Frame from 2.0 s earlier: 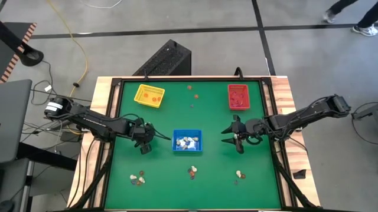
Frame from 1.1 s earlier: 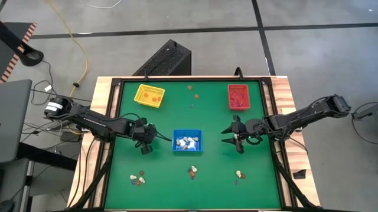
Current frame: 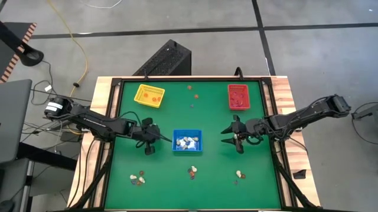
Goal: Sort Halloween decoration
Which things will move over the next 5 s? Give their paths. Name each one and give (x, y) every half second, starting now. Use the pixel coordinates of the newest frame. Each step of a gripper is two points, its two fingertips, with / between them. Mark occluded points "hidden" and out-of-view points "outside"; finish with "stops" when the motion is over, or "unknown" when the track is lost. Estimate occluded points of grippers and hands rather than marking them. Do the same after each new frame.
white toy skull: (236, 137) (236, 137) (236, 137) (236, 137) (236, 137) (236, 137) hidden hidden hidden (208, 144) hidden
purple toy spider: hidden hidden (220, 105) (232, 101) (241, 102) stops
robot's left gripper: (160, 139)/(160, 139) (188, 121)/(188, 121) (227, 101)/(227, 101) (237, 96)/(237, 97) (220, 88)/(221, 94) (162, 76)/(165, 82) (166, 109)/(168, 114) (164, 112)/(165, 117) stops
robot's right gripper: (221, 141)/(221, 133) (225, 138)/(225, 131) (239, 140)/(236, 131) (241, 144)/(237, 135) (240, 144)/(236, 136) (227, 142)/(225, 133) (238, 140)/(241, 133) (233, 138)/(238, 133) (233, 139)/(237, 135) (208, 140)/(209, 138) (202, 143)/(203, 142)

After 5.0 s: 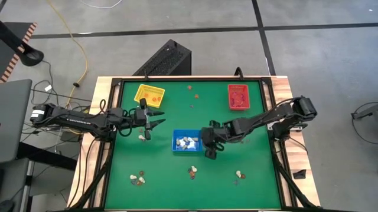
white toy skull: hidden (210, 146) (210, 147) (211, 144) (204, 136) (189, 140) (184, 138) stops
robot's right gripper: (202, 143)/(203, 142) (207, 151)/(209, 144) (207, 150)/(210, 142) (209, 145)/(211, 142) (201, 138)/(203, 134) (187, 143)/(189, 136) (209, 143)/(210, 135) (226, 146)/(228, 138) (242, 144)/(246, 137) (248, 142)/(252, 135) (247, 142)/(251, 135)

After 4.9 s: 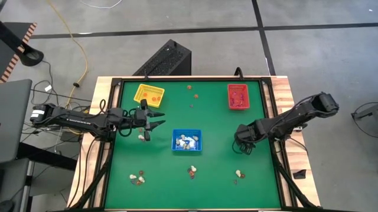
robot's right gripper: (247, 142)/(251, 135) (247, 141)/(249, 137) (246, 140)/(246, 140) (247, 153)/(247, 152) (233, 180)/(232, 178) (231, 190)/(231, 183) (233, 189)/(233, 182) (233, 185)/(233, 179) (234, 183)/(234, 177) (235, 181)/(235, 178) (231, 182)/(231, 182)

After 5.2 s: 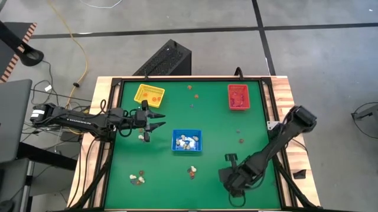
robot's right gripper: (227, 177)/(227, 177) (226, 127)/(226, 127) (235, 100)/(236, 99) (238, 99)/(241, 95) (239, 130)/(242, 126) (240, 139)/(245, 133) (254, 169)/(258, 163) (270, 183)/(273, 176) (274, 190)/(277, 183) (276, 189)/(277, 183) (275, 186)/(275, 185)

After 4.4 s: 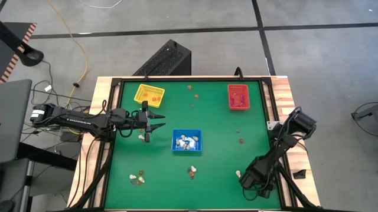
robot's left gripper: (165, 117)/(166, 123) (165, 117)/(166, 123) (165, 118)/(166, 123) (165, 118)/(166, 123) (165, 118)/(166, 123) (165, 118)/(165, 124) (151, 121)/(153, 125) (141, 126)/(145, 129) (140, 129)/(144, 132) (141, 130)/(143, 131) (151, 108)/(153, 110)
robot's right gripper: (276, 190)/(277, 183) (275, 187)/(276, 184) (266, 186)/(266, 186) (249, 145)/(249, 145) (239, 100)/(239, 100) (240, 97)/(243, 94) (219, 111)/(220, 107) (213, 137)/(213, 133) stops

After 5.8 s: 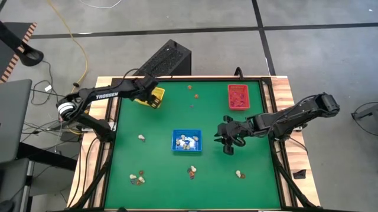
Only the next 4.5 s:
small orange pumpkin: (190, 87) (195, 87) (200, 88) (203, 88) (203, 88) hidden hidden hidden hidden hidden
robot's left gripper: (148, 94)/(153, 98) (178, 92)/(182, 96) (190, 87)/(194, 91) (190, 88)/(194, 92) (195, 92)/(198, 97) (196, 94)/(199, 99) (195, 95)/(199, 99) (199, 96)/(201, 102) stops

